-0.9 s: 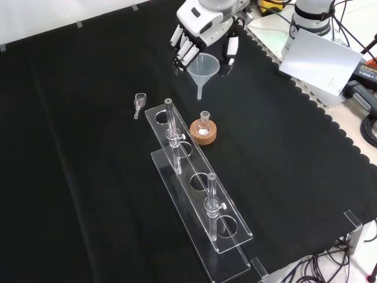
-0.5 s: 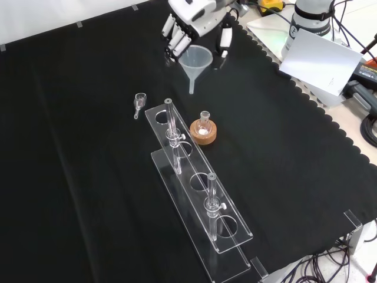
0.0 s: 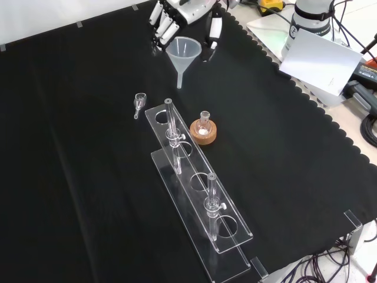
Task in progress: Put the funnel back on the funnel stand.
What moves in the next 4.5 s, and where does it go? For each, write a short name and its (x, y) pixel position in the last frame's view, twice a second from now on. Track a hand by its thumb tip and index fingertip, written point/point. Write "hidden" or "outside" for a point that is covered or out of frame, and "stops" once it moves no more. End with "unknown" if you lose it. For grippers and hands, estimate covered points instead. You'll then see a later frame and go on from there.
translucent plastic funnel: (183, 55) (171, 58) (165, 67) (165, 79) (164, 90) (162, 96) (160, 103) (160, 108) stops
white five-fingered robot hand: (205, 59)/(156, 52) (195, 62)/(143, 55) (188, 71)/(136, 66) (187, 82)/(137, 80) (186, 93)/(137, 93) (184, 100)/(135, 102) (182, 104)/(133, 109) (183, 102)/(134, 107) (190, 84)/(135, 84) (197, 67)/(137, 61)

